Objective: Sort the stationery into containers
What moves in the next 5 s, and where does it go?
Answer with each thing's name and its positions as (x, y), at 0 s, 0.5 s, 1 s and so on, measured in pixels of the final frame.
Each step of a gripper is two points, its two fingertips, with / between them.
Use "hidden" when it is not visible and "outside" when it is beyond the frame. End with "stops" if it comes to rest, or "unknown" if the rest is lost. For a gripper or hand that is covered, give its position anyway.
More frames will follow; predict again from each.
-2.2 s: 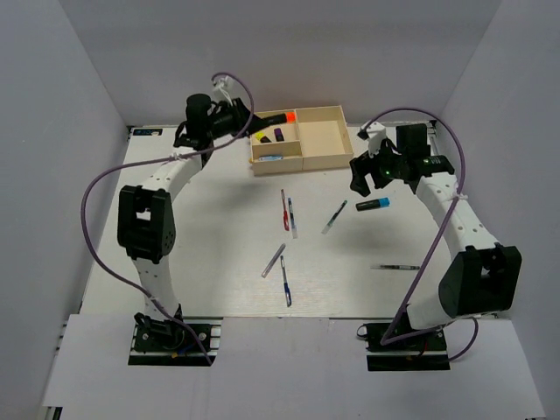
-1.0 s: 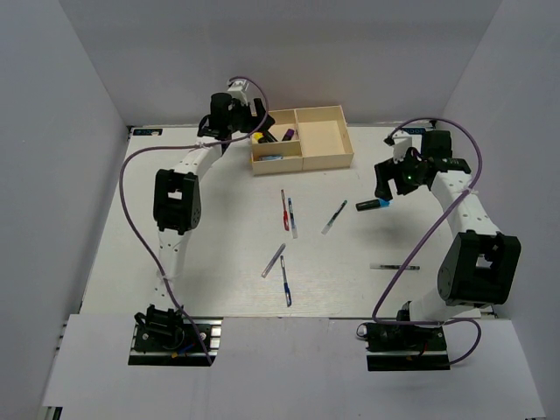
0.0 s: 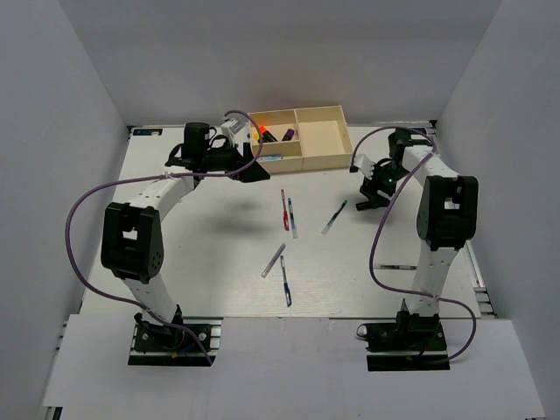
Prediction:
blue-capped highlighter: (373, 204) (372, 204) (348, 199) (311, 207) (305, 209) (302, 211) (295, 183) (279, 105) (270, 122) (277, 139) hidden
robot's left gripper: (258, 171)/(270, 176) (256, 180)/(269, 183) (264, 188)/(274, 186) (276, 202)/(282, 199) (285, 208)/(290, 205) (289, 210)/(289, 210) (282, 207)/(283, 207) (268, 104)/(268, 104) (265, 123)/(265, 123) (258, 125)/(271, 124) (227, 110)/(251, 109)
robot's right gripper: (373, 207)/(376, 190) (369, 207)/(370, 201) (341, 201)/(341, 194) (307, 209)/(308, 202) (298, 214)/(299, 207) (298, 214)/(299, 207) (299, 209)/(307, 185) (343, 185)/(363, 170) (361, 197)/(383, 187) (363, 202)/(384, 192) (354, 222)/(371, 217)

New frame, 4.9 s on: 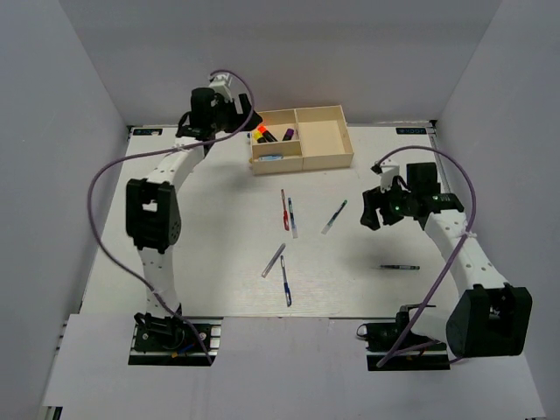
black pen with clear cap: (396, 267) (396, 267) (396, 267) (396, 267) (395, 268) (384, 249) (357, 154) (338, 109) (323, 124) (311, 139) (307, 145)
robot's left gripper: (241, 120)/(261, 119) (223, 145)/(246, 151) (238, 161)/(256, 168) (239, 167)/(257, 173) (241, 166)/(258, 171) (241, 169)/(258, 172) (241, 169)/(258, 172) (240, 176)/(258, 178) (240, 180)/(258, 182) (241, 185)/(258, 185) (241, 187)/(258, 187)
robot's right gripper: (361, 221)/(379, 212) (354, 223)/(368, 214) (387, 258)/(392, 243) (390, 267)/(391, 252) (389, 271)/(389, 264) (377, 254)/(377, 254) (352, 144)/(352, 144) (337, 101)/(337, 101) (321, 120)/(321, 120) (314, 137)/(315, 137) (309, 139)/(319, 138)

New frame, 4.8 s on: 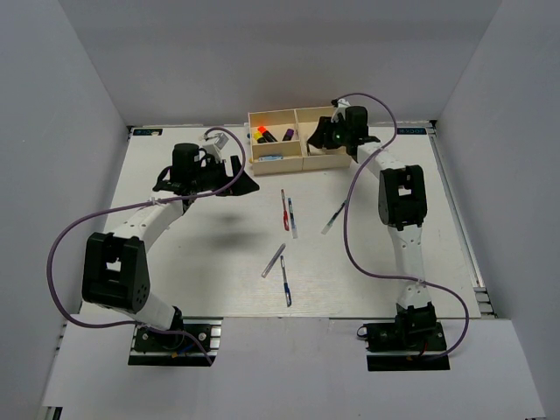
green pen with clear cap: (334, 217) (334, 217) (334, 217) (334, 217) (334, 217) (334, 221) (319, 190) (315, 147) (320, 125) (317, 131) (316, 142)
robot's right gripper: (309, 141)/(319, 140) (319, 121)/(332, 114) (356, 215)/(353, 197) (344, 210)/(338, 198) (341, 211)/(335, 204) (340, 213)/(339, 212) (334, 220)/(333, 219) (321, 136)/(321, 136) (318, 134)/(319, 134) (319, 135)/(320, 135) (314, 150)/(321, 150)

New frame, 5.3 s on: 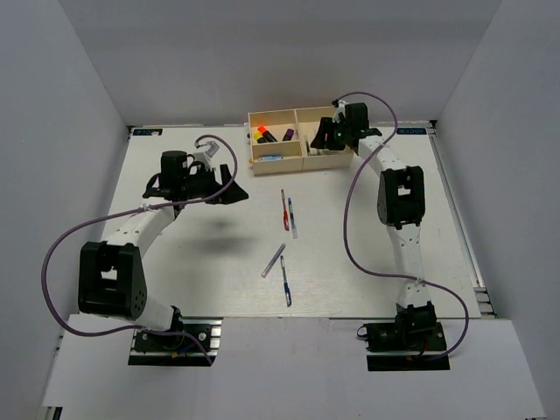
dark blue capped pen: (286, 281) (286, 281) (286, 281) (286, 281) (286, 281) (286, 281) (291, 282) (326, 274) (341, 165) (329, 115) (326, 115)
robot's left gripper: (233, 194)/(248, 195) (242, 214)/(253, 226) (265, 209)/(265, 228) (291, 247)/(283, 255) (290, 263)/(285, 265) (286, 266)/(281, 268) (288, 270)/(286, 270) (322, 265)/(321, 266) (330, 188)/(330, 189) (328, 124)/(329, 124) (327, 132)/(328, 132)
robot's right gripper: (312, 145)/(323, 145) (327, 116)/(330, 113) (339, 210)/(340, 209) (375, 187)/(376, 187) (383, 187)/(384, 187) (387, 188)/(388, 188) (391, 191)/(391, 191) (401, 184)/(401, 184) (419, 180)/(419, 180) (417, 184)/(417, 184) (413, 193)/(413, 193)

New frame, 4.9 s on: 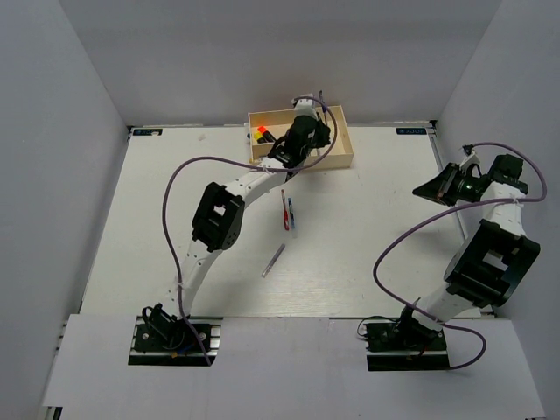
dark blue capped pen: (325, 112) (330, 123) (330, 129) (333, 138) stops
grey-purple translucent pen: (274, 261) (274, 261) (274, 261) (274, 261) (274, 261) (274, 261) (274, 261) (274, 261) (274, 261) (275, 265) (282, 236)
robot's left gripper: (327, 129)/(328, 129) (331, 140)/(332, 140) (329, 145)/(330, 145) (322, 143)/(337, 144) (296, 102)/(308, 104) (249, 226)/(266, 231) (217, 190)/(231, 181) (218, 201)/(228, 189) (221, 211)/(229, 198) (219, 212)/(228, 200) (213, 195)/(224, 184)
robot's right gripper: (414, 191)/(414, 191) (412, 198)/(412, 198) (412, 198)/(412, 198) (412, 198)/(412, 198) (411, 198)/(411, 198) (373, 216)/(376, 214) (307, 236)/(306, 232) (279, 245)/(275, 240) (284, 251)/(278, 246) (284, 252)/(283, 251) (286, 247)/(285, 245)

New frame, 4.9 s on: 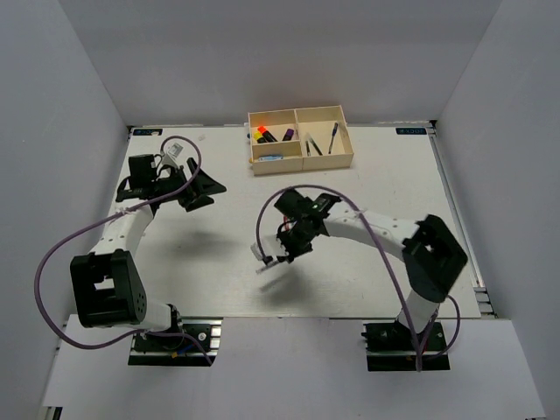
grey-purple translucent pen: (276, 262) (318, 102) (322, 109) (324, 122) (323, 137) stops
robot's left gripper: (214, 200)/(225, 188) (212, 186)/(223, 176) (214, 191)/(225, 181) (215, 197)/(225, 185) (214, 199)/(225, 187) (224, 167)/(232, 167) (270, 169)/(273, 179) (281, 188)/(272, 203) (289, 202)/(278, 214) (284, 204)/(276, 212) (273, 212)/(265, 219)
robot's right gripper: (288, 257)/(287, 255) (322, 117)/(323, 116) (326, 118)/(328, 118) (325, 134)/(327, 133) (323, 142)/(332, 141) (324, 122)/(335, 120) (344, 159)/(352, 156) (350, 184)/(357, 182) (356, 185)/(362, 183) (360, 187)/(366, 185) (361, 188)/(366, 186)

